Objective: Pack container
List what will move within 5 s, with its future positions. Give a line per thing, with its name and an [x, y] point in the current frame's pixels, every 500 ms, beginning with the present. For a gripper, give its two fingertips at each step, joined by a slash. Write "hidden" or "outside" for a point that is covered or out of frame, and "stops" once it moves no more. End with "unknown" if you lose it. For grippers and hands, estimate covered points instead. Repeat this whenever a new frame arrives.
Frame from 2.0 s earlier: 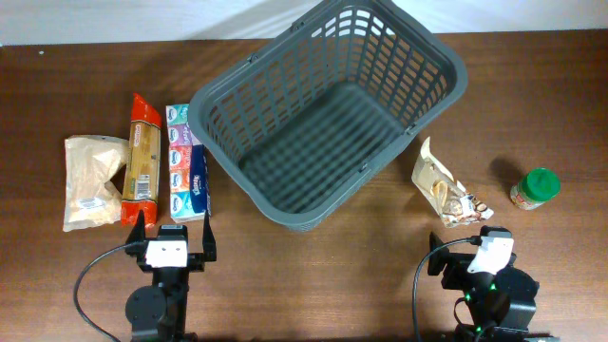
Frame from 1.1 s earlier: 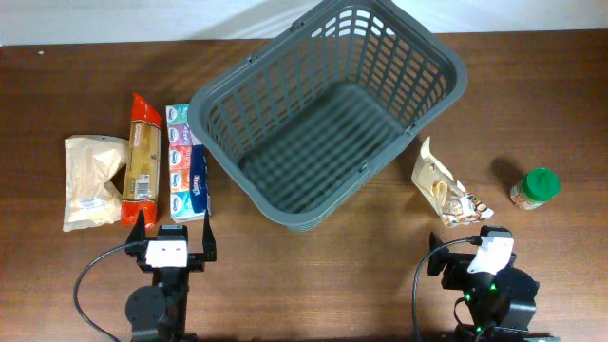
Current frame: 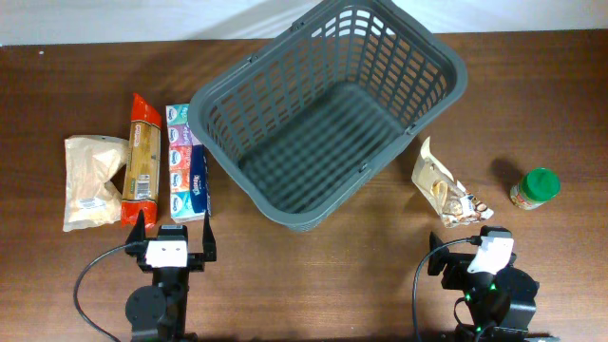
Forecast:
robot's left gripper: [150, 211]/[204, 211] [150, 211]/[204, 211] [150, 211]/[204, 211] [150, 211]/[204, 211] [150, 211]/[204, 211] [150, 211]/[204, 211] [151, 208]/[206, 210] [212, 217]/[255, 241] [193, 256]/[242, 273] [181, 264]/[234, 279] [214, 253]/[259, 292]
robot's right gripper: [434, 235]/[481, 238] [434, 235]/[481, 238] [438, 242]/[485, 248] [441, 227]/[489, 232] [441, 206]/[478, 212] [426, 217]/[459, 221] [437, 200]/[481, 206] [474, 169]/[532, 176] [479, 163]/[538, 175] [491, 135]/[553, 146] [494, 110]/[555, 122]

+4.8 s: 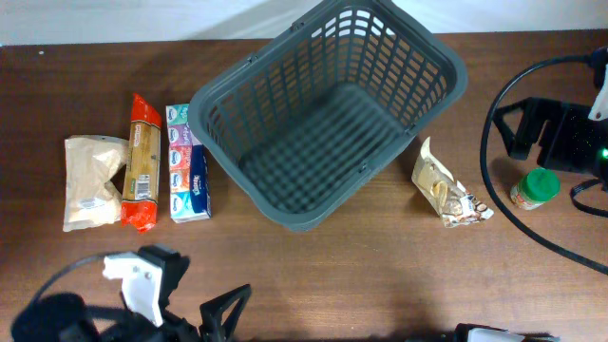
grey plastic basket: [328, 111] [328, 111] [328, 111] [328, 111] [328, 111] [328, 111] [328, 111] [328, 111] [328, 109] [329, 101] [331, 95]
robot's left gripper: [197, 262]/[248, 288] [215, 251]/[261, 295] [213, 246]/[259, 288] [214, 246]/[259, 287] [233, 259]/[233, 259] [247, 265]/[247, 265] [239, 247]/[239, 247] [284, 236]/[284, 236] [292, 231]/[292, 231] [292, 212]/[292, 212] [266, 193]/[266, 193]
robot's right gripper: [498, 115]/[562, 126] [486, 102]/[543, 117] [480, 69]/[535, 79] [470, 78]/[480, 80] [486, 77]/[486, 77] [486, 75]/[486, 75] [485, 82]/[485, 82] [485, 83]/[485, 83] [485, 85]/[485, 85] [483, 95]/[483, 95] [475, 87]/[475, 87]

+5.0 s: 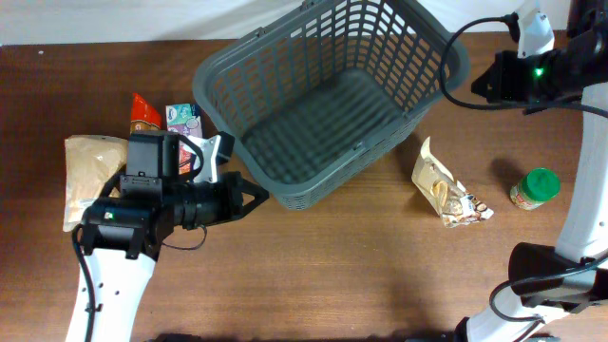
grey plastic basket: [331, 95] [331, 94] [331, 94] [329, 89] [329, 87] [337, 85] [347, 85] stops
robot's left gripper: [266, 193]/[266, 193] [297, 215]/[297, 215] [328, 231]/[328, 231] [326, 205]/[326, 205] [319, 198]/[319, 198] [287, 175]/[287, 175] [250, 157]/[250, 157] [237, 152]/[237, 152] [219, 140]/[219, 140] [192, 173]/[192, 173] [204, 182]/[204, 182]
robot's right gripper: [475, 87]/[475, 87] [475, 71]/[475, 71] [476, 61]/[476, 61] [449, 65]/[450, 65] [433, 76]/[434, 76] [430, 89]/[430, 89] [410, 111]/[410, 111] [411, 115]/[411, 115] [427, 42]/[427, 42] [571, 36]/[571, 36] [549, 55]/[549, 55]

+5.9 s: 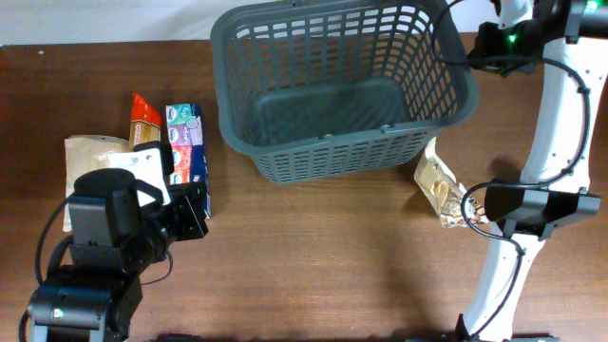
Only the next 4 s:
grey plastic basket: [342, 86] [329, 87] [318, 87] [313, 87] stops
robot's left gripper: [203, 186]/[203, 186] [202, 187]/[202, 187] [228, 181]/[228, 181] [255, 176]/[255, 176] [250, 165]/[250, 165] [248, 152]/[248, 152] [247, 148]/[247, 148] [244, 151]/[245, 151] [182, 193]/[208, 192]
robot's right gripper: [466, 61]/[466, 61] [454, 62]/[454, 62] [444, 62]/[444, 62] [438, 63]/[438, 63] [438, 63]/[438, 63] [436, 63]/[436, 63] [438, 63]/[438, 63] [452, 53]/[456, 53] [482, 37]/[547, 44]

